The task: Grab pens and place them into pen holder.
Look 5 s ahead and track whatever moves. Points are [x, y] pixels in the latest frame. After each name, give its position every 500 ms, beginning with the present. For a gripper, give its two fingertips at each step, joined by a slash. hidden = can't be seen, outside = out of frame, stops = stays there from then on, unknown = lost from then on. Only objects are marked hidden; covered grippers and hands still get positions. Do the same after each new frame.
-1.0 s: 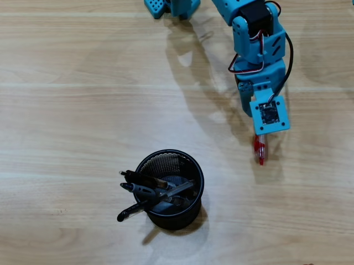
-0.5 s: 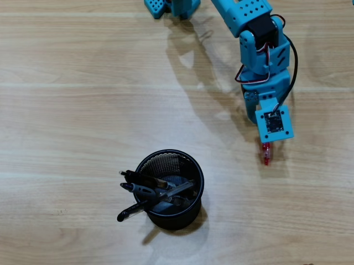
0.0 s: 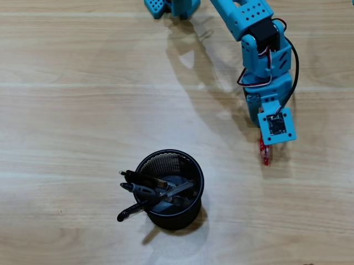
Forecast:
red pen: [264, 126] [267, 126] [244, 106] [228, 86] [213, 65] [190, 57] [167, 93] [163, 151] [166, 178] [173, 197] [173, 197]
blue robot gripper: [258, 126]/[274, 123] [263, 125]/[272, 123] [240, 104]/[249, 102] [223, 87]/[234, 84] [207, 70]/[220, 67] [183, 66]/[198, 63] [160, 103]/[175, 102] [157, 158]/[172, 157] [159, 176]/[178, 174] [162, 177]/[191, 172] [167, 116]/[180, 115]

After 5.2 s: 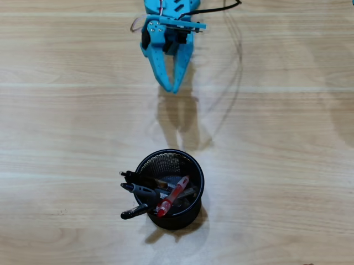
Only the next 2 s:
blue robot gripper: [169, 91]/[175, 92] [170, 79]/[174, 78] [172, 67]/[173, 65] [174, 64]/[174, 61] [174, 64]/[175, 61]

